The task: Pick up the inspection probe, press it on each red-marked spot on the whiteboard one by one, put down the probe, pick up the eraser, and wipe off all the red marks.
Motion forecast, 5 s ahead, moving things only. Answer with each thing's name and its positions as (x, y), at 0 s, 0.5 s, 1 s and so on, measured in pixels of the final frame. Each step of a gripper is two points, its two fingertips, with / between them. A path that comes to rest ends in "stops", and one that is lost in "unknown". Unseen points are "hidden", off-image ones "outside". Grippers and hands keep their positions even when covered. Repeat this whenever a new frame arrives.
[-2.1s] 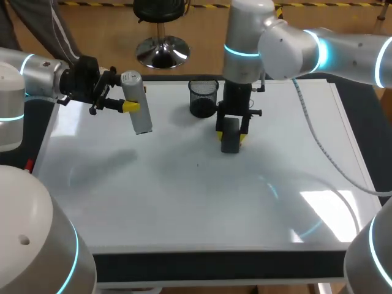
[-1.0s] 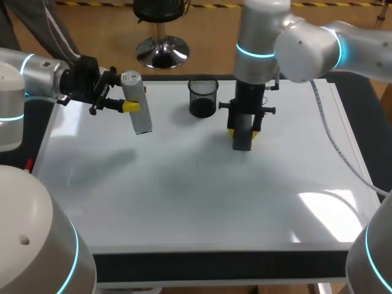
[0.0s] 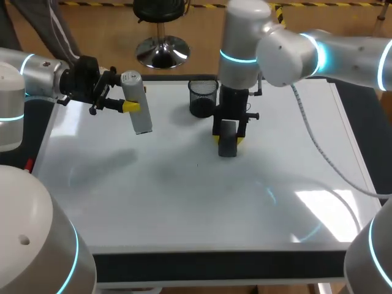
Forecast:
dark grey eraser: (228, 138) (244, 137) (262, 136) (284, 142) (303, 150) (316, 155) (320, 157) stops
robot's right gripper: (220, 144)/(235, 145) (237, 143)/(252, 145) (253, 140)/(269, 143) (275, 145)/(291, 148) (293, 156)/(309, 157) (307, 161)/(323, 162) (309, 163)/(326, 164) (303, 157)/(332, 160) (306, 147)/(337, 152) (307, 142)/(339, 146) (308, 143)/(340, 146)

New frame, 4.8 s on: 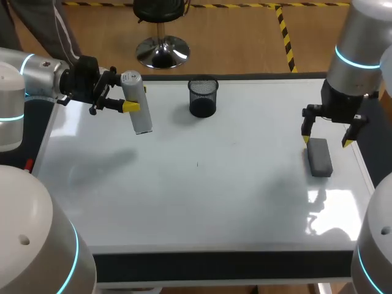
grey cylindrical inspection probe: (137, 102) (137, 102) (144, 96) (154, 80) (163, 63) (175, 53) (187, 47) (198, 48) (202, 52) (200, 58) (198, 63)
robot's left gripper: (146, 89)/(140, 103) (146, 89)/(140, 103) (154, 83)/(148, 98) (163, 67)/(156, 81) (173, 51)/(165, 64) (186, 41)/(177, 54) (198, 34)/(190, 46) (209, 37)/(201, 47) (213, 41)/(204, 51) (213, 45)/(204, 55) (208, 53)/(200, 62)

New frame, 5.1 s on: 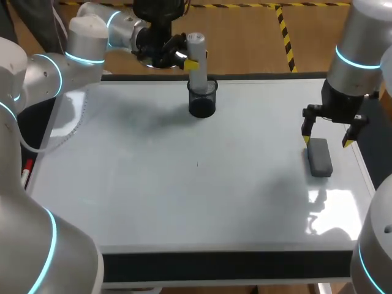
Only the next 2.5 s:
grey cylindrical inspection probe: (197, 64) (198, 70) (200, 76) (201, 80) stops
robot's left gripper: (207, 54)/(200, 63) (209, 61)/(201, 70) (210, 67)/(202, 76) (211, 71)/(203, 80) (211, 73)/(203, 82) (213, 67)/(200, 82)

